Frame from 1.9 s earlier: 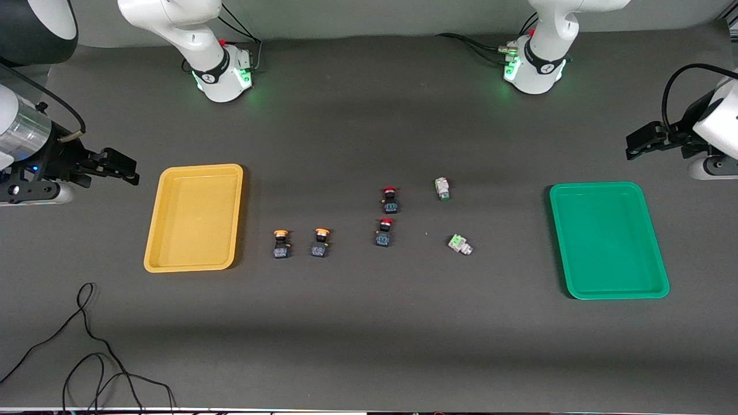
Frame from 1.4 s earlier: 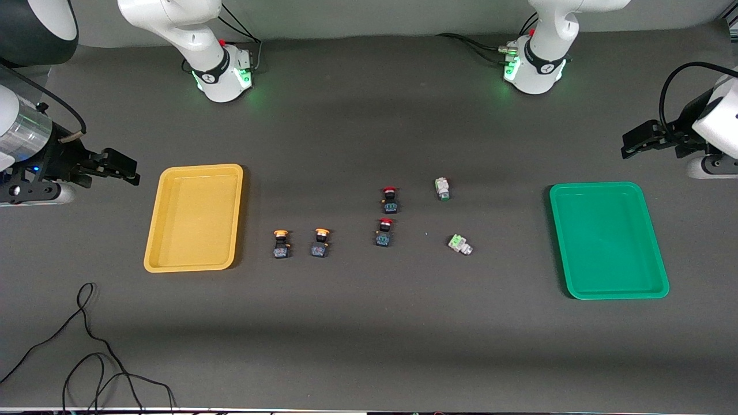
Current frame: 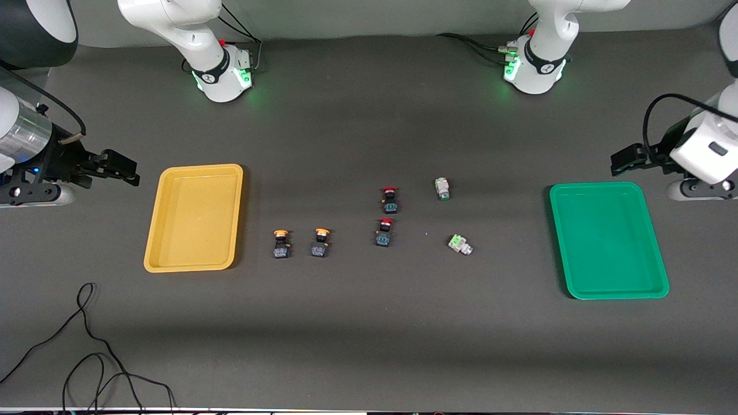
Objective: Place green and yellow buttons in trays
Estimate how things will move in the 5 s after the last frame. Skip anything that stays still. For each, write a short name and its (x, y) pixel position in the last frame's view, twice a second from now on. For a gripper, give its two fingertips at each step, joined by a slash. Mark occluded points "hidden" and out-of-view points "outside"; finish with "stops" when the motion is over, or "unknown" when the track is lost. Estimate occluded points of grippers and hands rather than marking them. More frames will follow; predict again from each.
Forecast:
yellow-capped button: (281, 243) (281, 243) (281, 243) (281, 243) (281, 243) (281, 243) (281, 243) (261, 232) (234, 218) (208, 204) (186, 209)
green and white button: (442, 188) (442, 188) (442, 188) (442, 188) hidden hidden hidden hidden hidden (671, 205) (621, 222)
robot's left gripper: (615, 172)/(662, 170) (558, 176)/(601, 171) (439, 162)/(475, 155) (430, 157)/(465, 150) (423, 180)/(453, 176) (429, 188)/(452, 185) (439, 192)/(450, 191) (466, 192)/(479, 188) (541, 191)/(555, 186) (676, 195)/(691, 191) (597, 229)/(608, 227)
robot's right gripper: (93, 184)/(137, 182) (93, 184)/(137, 182) (93, 184)/(137, 182) (127, 190)/(168, 186) (216, 220)/(250, 217) (261, 244)/(290, 241) (271, 248)/(298, 245) (275, 248)/(288, 247) (223, 212)/(239, 212) (207, 198)/(222, 198) (174, 216)/(188, 215)

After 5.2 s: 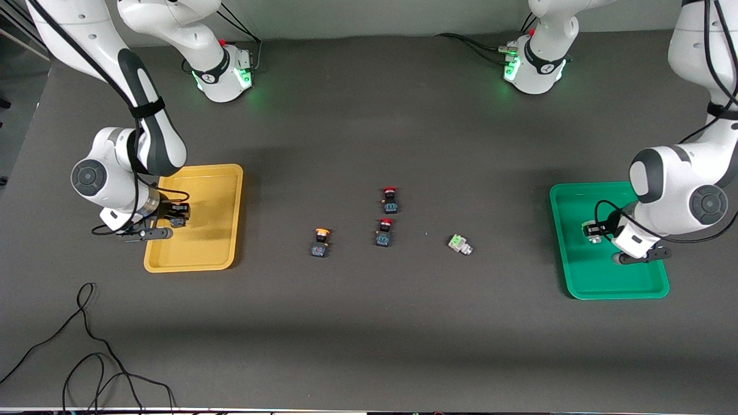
yellow-capped button: (319, 242) (319, 242) (319, 242) (319, 242) (319, 242) (319, 242) (319, 242) (318, 243) (316, 244) (288, 237) (255, 228)
green and white button: (460, 244) (460, 244) (460, 244) (460, 244) hidden hidden (460, 244) hidden (645, 220) (638, 226) (631, 230)
robot's left gripper: (587, 232)/(597, 231) (596, 234)/(628, 229) (627, 226)/(668, 222) (511, 236)/(544, 219) (461, 246)/(483, 220) (452, 252)/(470, 230) (457, 249)/(465, 239) (487, 247)/(499, 237) (608, 224)/(624, 217) (657, 230)/(673, 229) (622, 228)/(636, 228)
robot's right gripper: (172, 218)/(185, 217) (168, 217)/(180, 216) (163, 218)/(189, 216) (147, 223)/(176, 220) (181, 227)/(213, 227) (253, 230)/(285, 236) (292, 236)/(321, 240) (301, 237)/(330, 241) (307, 240)/(326, 243) (305, 243)/(318, 245) (235, 218)/(249, 222)

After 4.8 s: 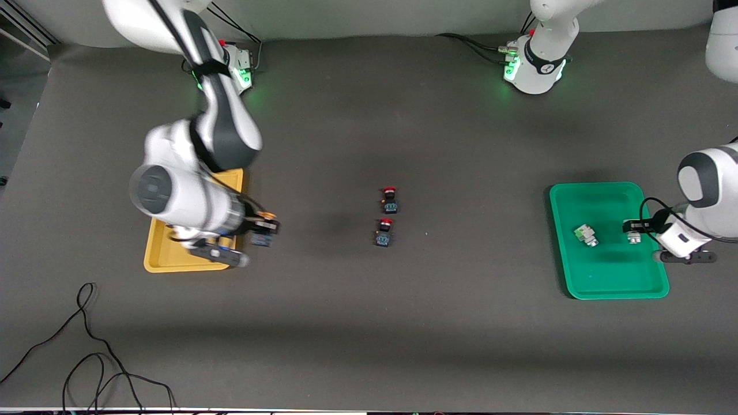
yellow-capped button: (263, 229) (239, 226) (214, 222) (203, 219) stops
robot's left gripper: (627, 229)/(640, 229) (621, 226)/(648, 226) (683, 204)/(725, 203) (697, 162)/outside (624, 151)/(674, 149) (615, 151)/(666, 149) stops
robot's right gripper: (260, 226)/(274, 229) (210, 218)/(224, 220) (187, 224)/(200, 224) (203, 217)/(214, 216) (203, 216)/(217, 215) (185, 218)/(212, 216) (136, 218)/(164, 214) (88, 206)/(123, 202) (51, 188)/(95, 184) (70, 192)/(113, 190) (75, 190)/(118, 188)

